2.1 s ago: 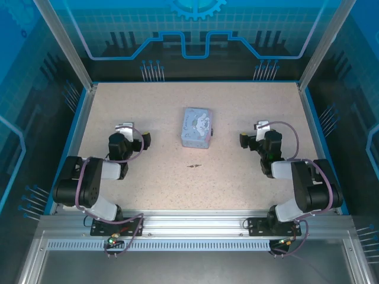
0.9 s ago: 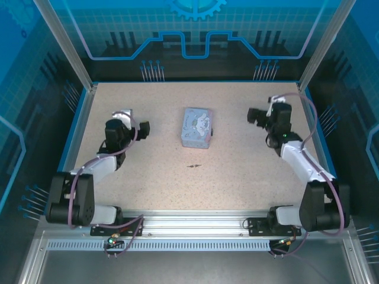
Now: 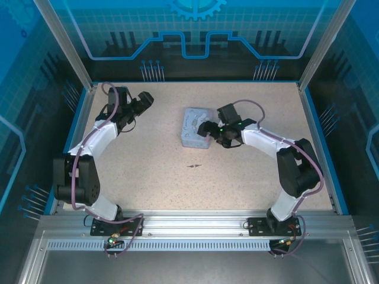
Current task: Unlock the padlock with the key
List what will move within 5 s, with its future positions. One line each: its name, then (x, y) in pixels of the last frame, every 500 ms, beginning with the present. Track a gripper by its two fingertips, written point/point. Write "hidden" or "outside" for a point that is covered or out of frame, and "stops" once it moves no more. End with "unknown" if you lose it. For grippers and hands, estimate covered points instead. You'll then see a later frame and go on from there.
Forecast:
light blue tin box: (197, 128) (183, 123) (182, 125) (181, 127) (181, 128) (181, 128) (182, 128) (184, 127) (184, 127) (189, 129) (191, 131)
robot's left gripper: (136, 112)/(150, 100) (140, 108)/(152, 95) (145, 120)/(158, 107) (156, 124)/(170, 112) (162, 120)/(177, 109) (150, 131)/(166, 120) (158, 136)/(173, 125) (163, 129)/(178, 119) (163, 130)/(179, 120) (168, 127)/(184, 118) (172, 126)/(188, 117)
robot's right gripper: (201, 133)/(217, 141) (171, 129)/(188, 133) (198, 89)/(212, 97) (190, 110)/(202, 118) (195, 118)/(208, 126) (193, 101)/(205, 110) (191, 113)/(202, 122) (195, 116)/(206, 125) (193, 107)/(204, 116) (197, 119)/(207, 129) (201, 120)/(212, 131)

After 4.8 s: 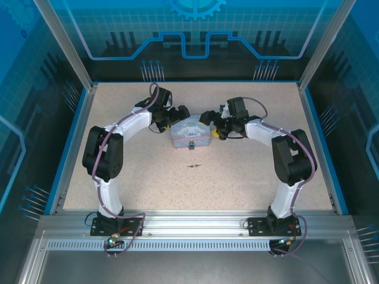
small keys on a ring: (194, 166) (194, 166) hidden hidden hidden hidden hidden (202, 135) (204, 132) (205, 128) (206, 127)
robot's left gripper: (171, 126)/(187, 118) (168, 125)/(184, 116) (153, 123)/(168, 111) (151, 123)/(165, 110) (152, 122)/(165, 110) (156, 126)/(167, 112) (187, 127)/(198, 116) (200, 129)/(206, 122) (204, 124)/(207, 119) (206, 125)/(208, 122) (208, 126)/(209, 124)
robot's right gripper: (199, 122)/(210, 132) (205, 121)/(217, 129) (193, 157)/(200, 153) (191, 170)/(196, 164) (193, 169)/(195, 166) (195, 162)/(195, 162) (202, 139)/(202, 139) (204, 137)/(204, 137) (206, 133)/(206, 133) stops

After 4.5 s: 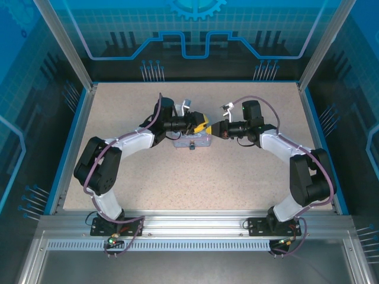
small keys on a ring: (205, 128) (206, 127) (207, 126) (206, 120) (204, 115) (202, 114) stops
robot's left gripper: (206, 125)/(208, 122) (208, 126)/(209, 124) (208, 125)/(208, 125) (204, 114)/(205, 114) (202, 112)/(202, 112) (199, 112)/(199, 112) (199, 110)/(199, 110) (199, 109)/(199, 109) (195, 114)/(201, 106) (191, 109)/(197, 103) (197, 112)/(201, 108)
robot's right gripper: (207, 131)/(207, 131) (207, 131)/(207, 131) (216, 127)/(221, 130) (224, 119)/(233, 128) (213, 110)/(216, 118) (205, 110)/(207, 114) (203, 111)/(204, 114) (202, 112)/(203, 113) (203, 114)/(203, 114) stops

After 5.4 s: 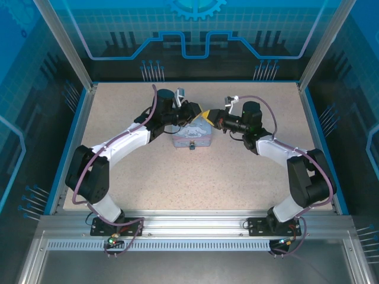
robot's left gripper: (201, 112)/(202, 111) (201, 112)/(201, 112) (198, 114)/(198, 114) (197, 110)/(197, 110) (196, 108)/(196, 108) stops
robot's right gripper: (203, 115)/(203, 115) (204, 113)/(205, 115) (208, 104)/(209, 111) (201, 107)/(202, 113) (200, 108)/(200, 111) (199, 108)/(199, 110) (199, 108)/(199, 110) (199, 108)/(199, 109) (199, 108)/(199, 109) (207, 108)/(209, 116) (202, 100)/(204, 105)

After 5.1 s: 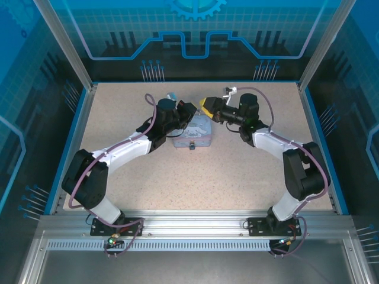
robot's left gripper: (196, 108)/(196, 108) (197, 108)/(197, 108) (197, 110)/(197, 110) (197, 110)/(197, 110) (197, 110)/(197, 110) (197, 109)/(197, 109) (196, 107)/(196, 107) (195, 107)/(195, 106) (185, 107)/(191, 96) (187, 110)/(191, 103) (193, 112)/(196, 108)
robot's right gripper: (200, 103)/(202, 108) (198, 106)/(199, 109) (198, 108)/(200, 112) (199, 109)/(200, 112) (200, 112)/(201, 116) (199, 113)/(200, 116) (199, 110)/(199, 111) (198, 111)/(198, 111) (200, 114)/(200, 114) stops

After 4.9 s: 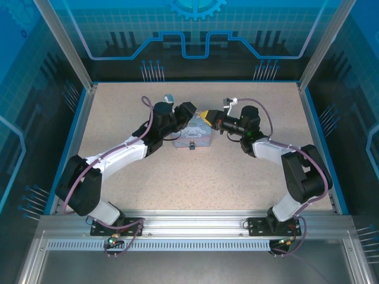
robot's left gripper: (192, 112)/(195, 107) (195, 112)/(196, 109) (196, 111)/(196, 111) (196, 111)/(196, 111) (197, 111)/(197, 111) (197, 111)/(197, 111) (197, 110)/(197, 110) (197, 111)/(197, 111) (197, 111)/(197, 111) (190, 116)/(197, 106) (170, 129)/(185, 118)
robot's right gripper: (201, 115)/(201, 115) (201, 115)/(201, 115) (207, 112)/(208, 119) (208, 104)/(209, 107) (201, 107)/(202, 110) (201, 109)/(202, 112) (200, 111)/(200, 113) (200, 114)/(201, 115) (201, 115)/(201, 115) (203, 117)/(203, 117) (212, 122)/(212, 122)

